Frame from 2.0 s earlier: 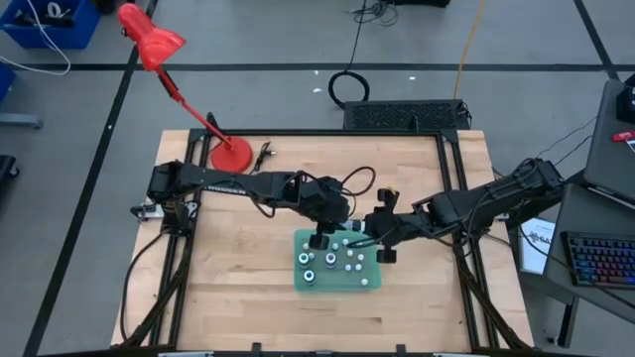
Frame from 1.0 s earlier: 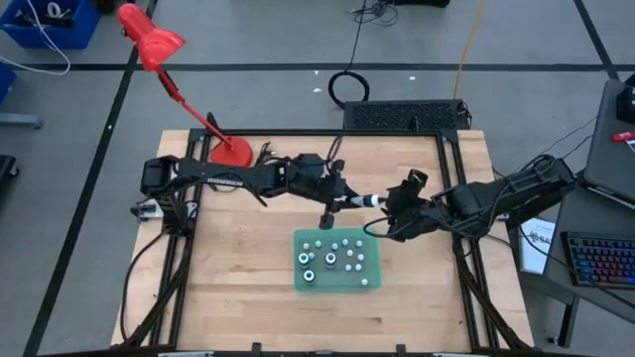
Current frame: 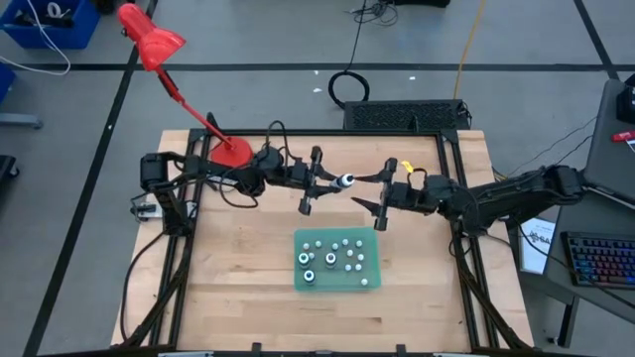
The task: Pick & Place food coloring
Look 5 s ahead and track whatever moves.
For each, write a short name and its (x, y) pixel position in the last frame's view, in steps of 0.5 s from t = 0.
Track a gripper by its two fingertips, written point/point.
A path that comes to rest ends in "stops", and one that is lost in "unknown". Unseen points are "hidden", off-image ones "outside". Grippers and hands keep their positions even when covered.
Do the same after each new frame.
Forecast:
blue food coloring bottle: (342, 181) (342, 183) (343, 183) (343, 214) (343, 245) (341, 266) (336, 270) (331, 274) (330, 277) (335, 279) (335, 279)
robot's left gripper: (343, 183)/(342, 189) (343, 185)/(341, 191) (343, 187)/(341, 193) (343, 184)/(341, 194) (320, 157)/(315, 183) (317, 153)/(313, 181) (317, 155)/(313, 182) (317, 155)/(313, 182) (317, 155)/(313, 182) (317, 160)/(310, 187) (279, 179)/(272, 208)
robot's right gripper: (353, 195)/(356, 177) (348, 184)/(351, 168) (343, 184)/(346, 169) (344, 189)/(345, 181) (349, 237)/(347, 229) (332, 278)/(329, 270) (324, 280)/(323, 272) (324, 281)/(322, 274) (326, 284)/(323, 271) (336, 282)/(332, 261) (387, 251)/(383, 231)

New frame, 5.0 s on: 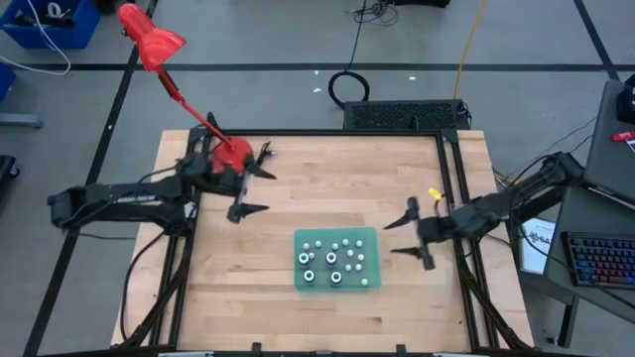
robot's left gripper: (279, 179)/(272, 208) (251, 178)/(249, 205) (245, 181)/(242, 209) (250, 186)/(247, 211) (248, 180)/(249, 205) stops
robot's right gripper: (387, 251)/(383, 231) (410, 220)/(409, 200) (402, 222)/(401, 204) (400, 219)/(398, 202) stops

